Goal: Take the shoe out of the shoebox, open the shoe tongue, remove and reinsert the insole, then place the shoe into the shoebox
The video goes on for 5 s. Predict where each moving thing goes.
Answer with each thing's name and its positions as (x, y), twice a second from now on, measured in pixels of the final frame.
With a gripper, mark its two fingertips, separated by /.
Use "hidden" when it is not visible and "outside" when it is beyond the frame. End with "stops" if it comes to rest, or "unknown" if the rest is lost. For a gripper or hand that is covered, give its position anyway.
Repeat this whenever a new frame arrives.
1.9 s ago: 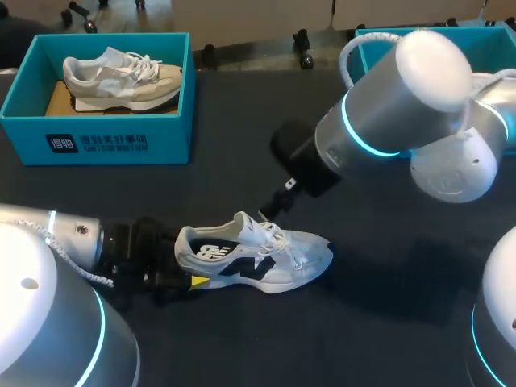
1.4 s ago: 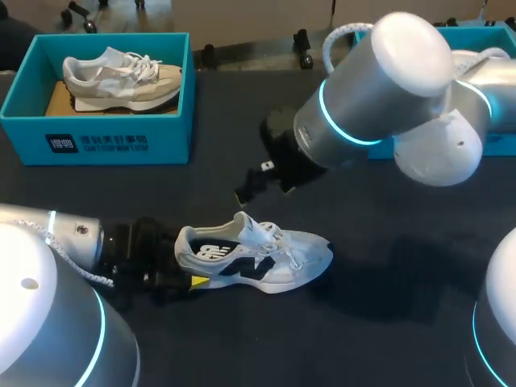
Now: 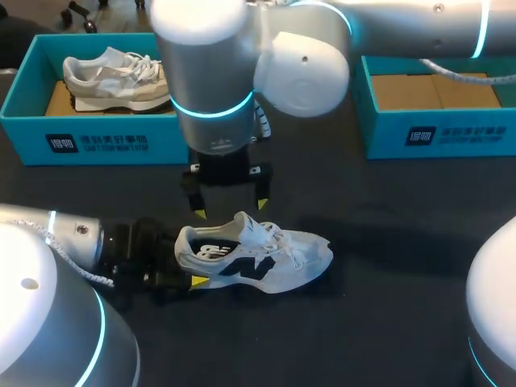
robot's right gripper: (207, 215)/(255, 207) (208, 217)/(255, 209) (211, 229)/(258, 220) (221, 236)/(265, 224) (225, 247)/(268, 234) (238, 246)/(265, 238) (245, 237)/(263, 232) (254, 235)/(255, 235) (283, 234)/(284, 234) (313, 242)/(316, 241) (310, 252)/(342, 251)

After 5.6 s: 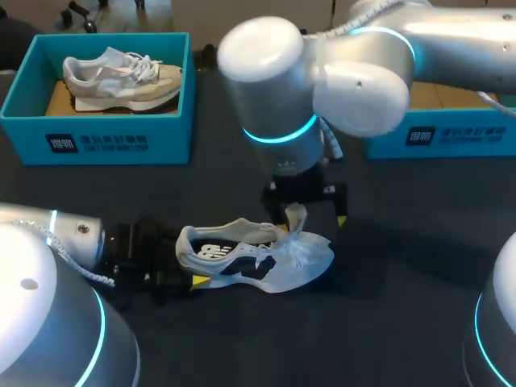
robot's right gripper: (291, 229)/(336, 223) (251, 213)/(292, 191) (226, 229)/(254, 197) (238, 224)/(242, 217) (238, 224)/(238, 224) (231, 234)/(231, 234) (230, 241)/(230, 241) (233, 246)/(233, 246) (233, 252)/(238, 240) (231, 255)/(236, 239) (229, 258)/(231, 253)

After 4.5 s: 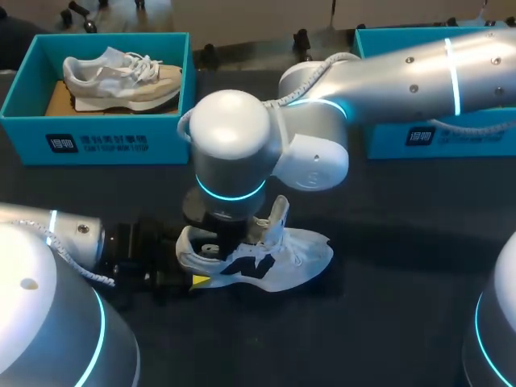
black insole: (245, 258) (245, 258) (245, 258) (245, 253) (247, 245) (244, 235) (233, 231) (228, 230) stops
robot's right gripper: (231, 255)/(236, 239) (229, 258)/(231, 253) (233, 259)/(234, 259) (240, 246)/(240, 246) (246, 234)/(246, 234) (242, 219)/(243, 219) (227, 215)/(227, 214) (215, 212)/(215, 212) (208, 214)/(206, 205) (208, 217)/(209, 207) (204, 223)/(204, 215)

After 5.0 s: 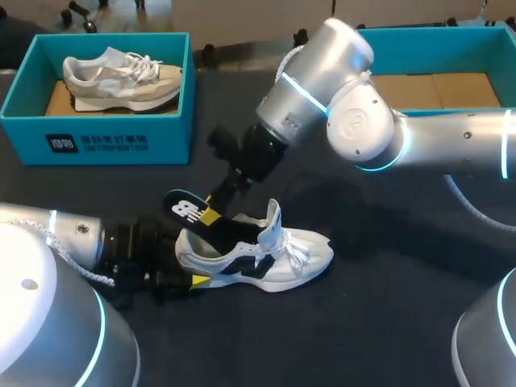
black insole: (225, 229) (224, 229) (222, 212) (223, 186) (223, 159) (224, 138) (225, 133) (226, 115) (227, 91) (233, 73) (237, 70)
robot's right gripper: (204, 223)/(204, 215) (201, 223)/(201, 222) (198, 193)/(198, 192) (199, 154)/(199, 153) (200, 123)/(200, 122) (204, 111)/(204, 110) (204, 112)/(204, 111) (204, 93)/(204, 92) (214, 61)/(214, 60) (218, 28)/(219, 28) (230, 28)/(231, 27)

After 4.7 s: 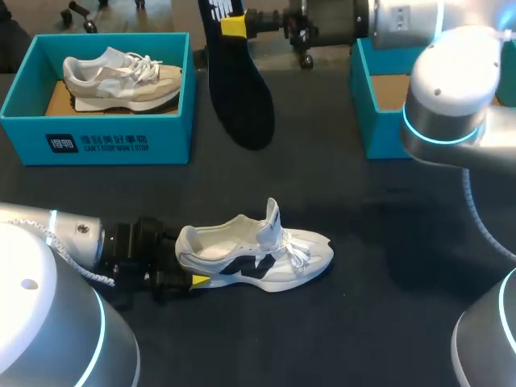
black insole: (235, 68) (239, 72) (249, 77) (288, 82) (313, 91) (326, 111) (334, 130) (337, 138) stops
robot's left gripper: (207, 245)/(208, 278) (207, 245)/(208, 278) (207, 245)/(208, 278) (207, 245)/(208, 278) (207, 245)/(208, 278) (207, 245)/(208, 278) (207, 245)/(208, 278) (207, 245)/(208, 278) (203, 242)/(204, 278) (194, 231)/(192, 271) (192, 231)/(190, 271)
robot's right gripper: (222, 27)/(222, 26) (232, 31)/(232, 31) (229, 42)/(229, 42) (270, 39)/(270, 39) (295, 41)/(295, 42) (308, 60)/(308, 60) (319, 86)/(319, 86) (323, 91)/(323, 92) stops

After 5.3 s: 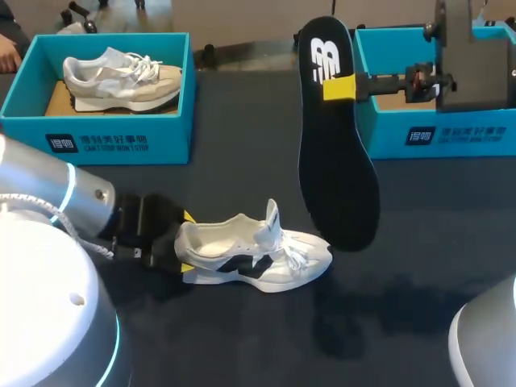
robot's left gripper: (191, 227)/(190, 266) (196, 222)/(192, 261) (195, 214)/(193, 253) (193, 211)/(192, 250) (191, 215)/(187, 253) (197, 208)/(194, 247) (198, 208)/(196, 248) (214, 200)/(213, 240) (234, 195)/(233, 231) (241, 210)/(241, 239) (242, 232)/(241, 236)

